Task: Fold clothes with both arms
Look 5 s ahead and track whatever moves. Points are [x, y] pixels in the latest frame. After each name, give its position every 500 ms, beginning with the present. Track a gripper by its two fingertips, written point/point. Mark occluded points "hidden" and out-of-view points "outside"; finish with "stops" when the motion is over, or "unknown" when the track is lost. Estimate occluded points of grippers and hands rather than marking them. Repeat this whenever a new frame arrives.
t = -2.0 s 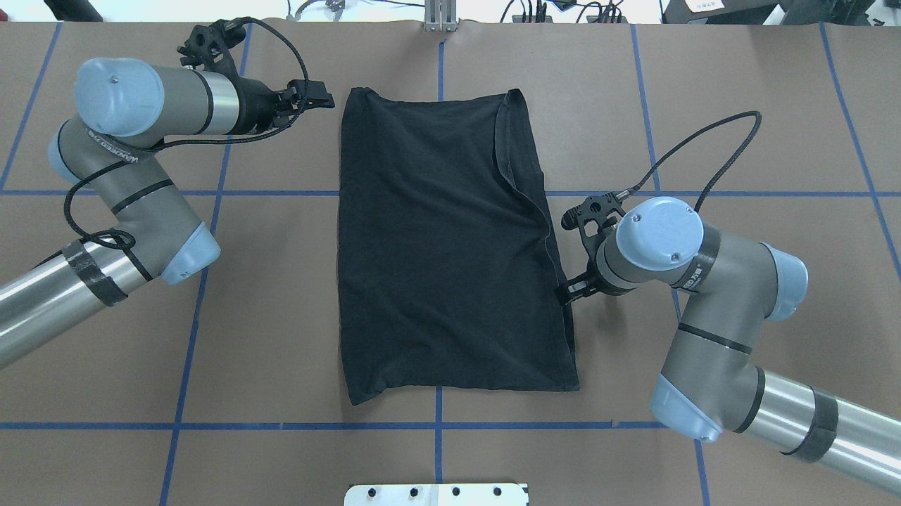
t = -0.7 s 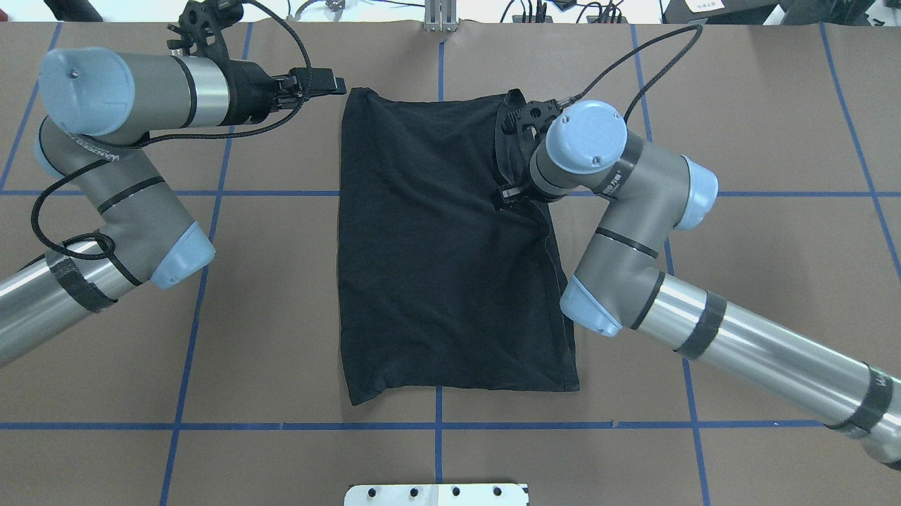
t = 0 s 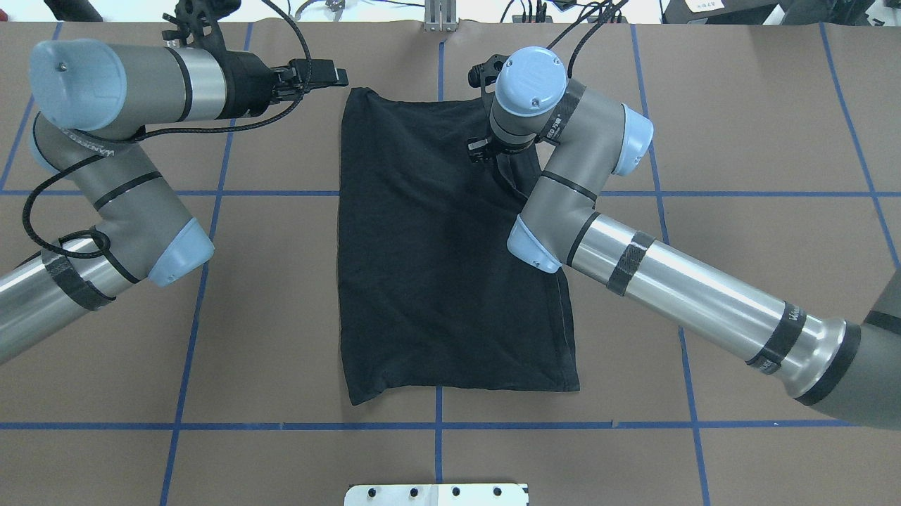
robot's left gripper: [304, 91]/[346, 78] [303, 91]/[346, 78] [304, 91]/[346, 77] [304, 91]/[346, 77] [303, 92]/[345, 78] [300, 111]/[340, 93] [304, 224]/[339, 198] [337, 348]/[371, 320] [338, 382]/[374, 357] [346, 392]/[378, 372] [349, 393]/[379, 374]
robot's right gripper: [483, 158]/[521, 147] [499, 157]/[507, 155] [511, 148]/[513, 148] [537, 145]/[542, 143] [525, 144]/[560, 131] [515, 140]/[561, 132] [539, 172]/[587, 177] [539, 197]/[588, 212] [537, 204]/[585, 220] stops

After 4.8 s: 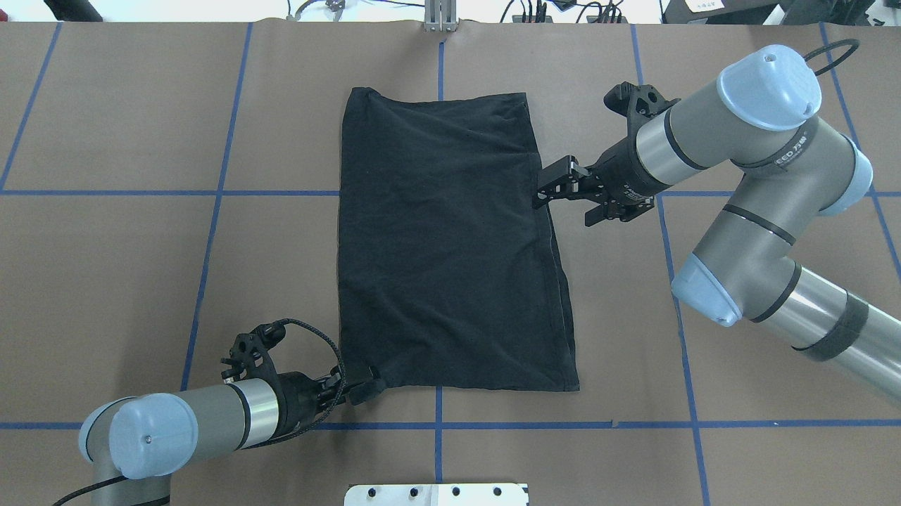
robot's left gripper: [346, 394]/[379, 373] [357, 390]/[377, 377] [370, 382]/[371, 381] [376, 381]/[377, 381] [381, 383]/[381, 382] [383, 384]/[384, 384] [384, 383]/[384, 383] stops
robot's right gripper: [535, 204]/[583, 220] [535, 203]/[584, 219] [538, 207]/[586, 224] [548, 255]/[593, 277] [551, 317]/[596, 336] [536, 350]/[582, 369] [539, 362]/[585, 380] [543, 367]/[589, 385] [542, 370]/[588, 388] stops

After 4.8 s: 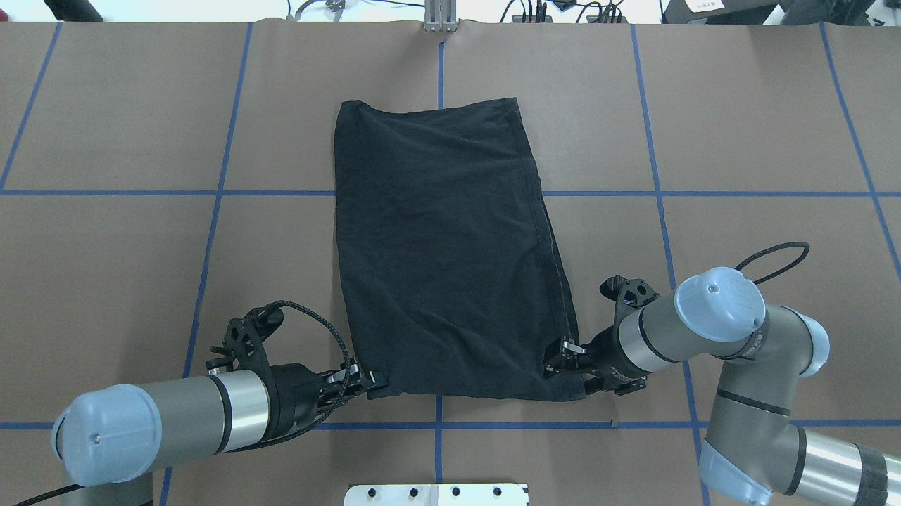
black shirt: [450, 256] [449, 256] [448, 256] [449, 268] [452, 296] [451, 321] [448, 295] [452, 260] [436, 226] [441, 221] [444, 215]
robot's left gripper: [383, 378]/[384, 378] [380, 373]/[381, 373] [380, 372]/[381, 372] [377, 375]/[378, 375] [353, 408]/[353, 408] [341, 447]/[342, 446] [344, 364]/[345, 364] [357, 233]/[358, 232] [327, 154]/[327, 153] [346, 144]/[347, 144] [369, 120]/[370, 120]
robot's right gripper: [546, 373]/[584, 388] [548, 377]/[572, 387] [558, 383]/[559, 384] [565, 391]/[566, 392] [577, 434]/[578, 434] [574, 465]/[575, 466] [569, 384]/[570, 384] [557, 280]/[558, 281] [555, 195]/[556, 196] [557, 178]/[558, 178] [556, 176]/[557, 177]

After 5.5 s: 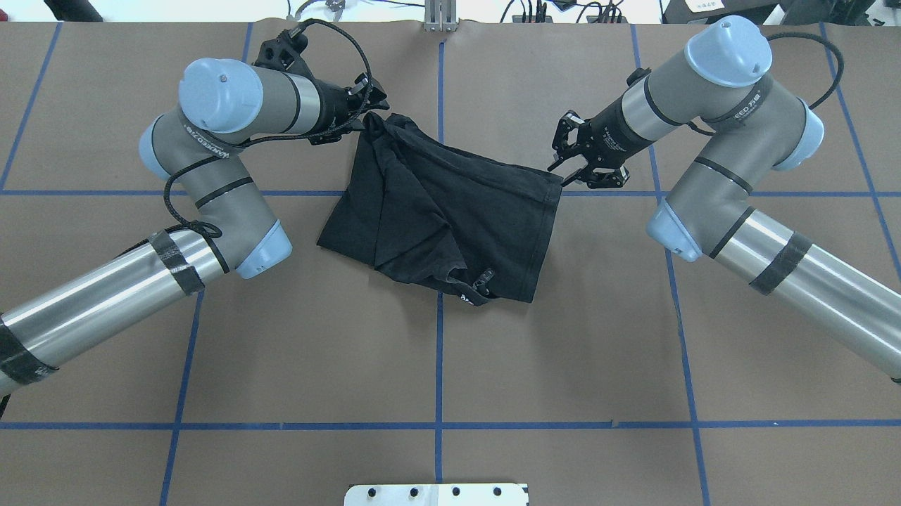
robot's left gripper: [366, 122]/[385, 105] [328, 120]/[365, 89] [241, 147]/[279, 124] [171, 168]/[211, 153] [133, 168]/[174, 156] stops
robot's right gripper: [551, 170]/[562, 181] [530, 134]/[564, 172] [479, 143]/[520, 173] [430, 176]/[482, 186] [388, 221]/[441, 208] [362, 239]/[409, 217] [366, 257]/[399, 238] [368, 269]/[397, 252] [375, 274]/[400, 258] [381, 268]/[388, 264] [380, 262]/[381, 261]

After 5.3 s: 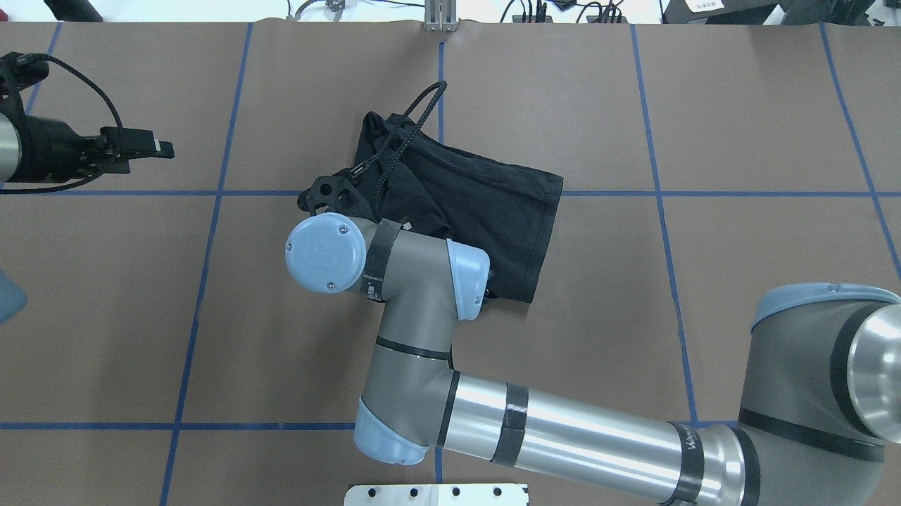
black shirt: [445, 212] [455, 207] [466, 202] [474, 198] stops
robot's left gripper: [131, 165]/[172, 151] [137, 161]/[178, 147] [143, 158]/[183, 142] [145, 158]/[185, 141] [137, 155]/[178, 141] [67, 119]/[116, 117] outside/[40, 92] outside/[1, 98] outside outside outside
robot's right gripper: [386, 243]/[387, 243] [452, 194]/[452, 193] [534, 155]/[535, 155] [553, 148]/[556, 147] [560, 131]/[598, 112] [657, 97]/[709, 83] [730, 113]/[785, 103] [767, 119]/[824, 111] [807, 129]/[866, 126] [855, 140]/outside outside

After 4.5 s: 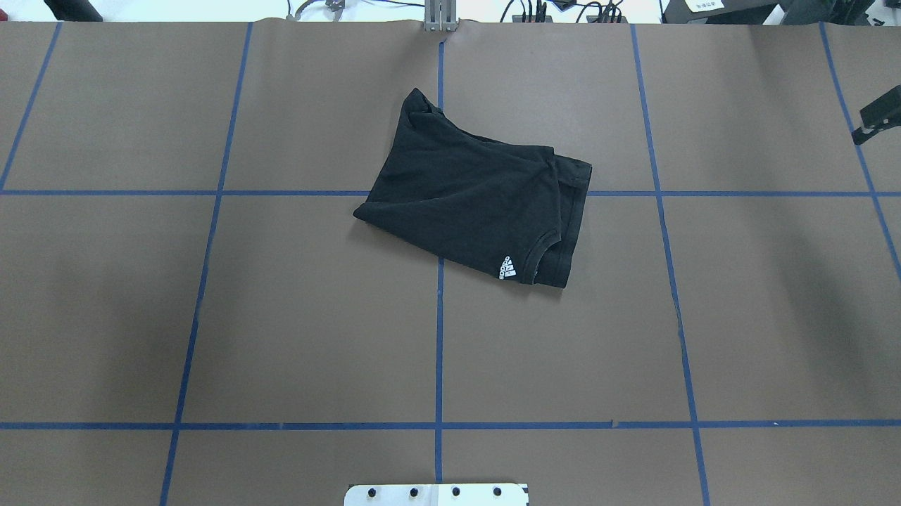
robot's right gripper: [856, 141]/outside outside outside outside outside outside outside stops

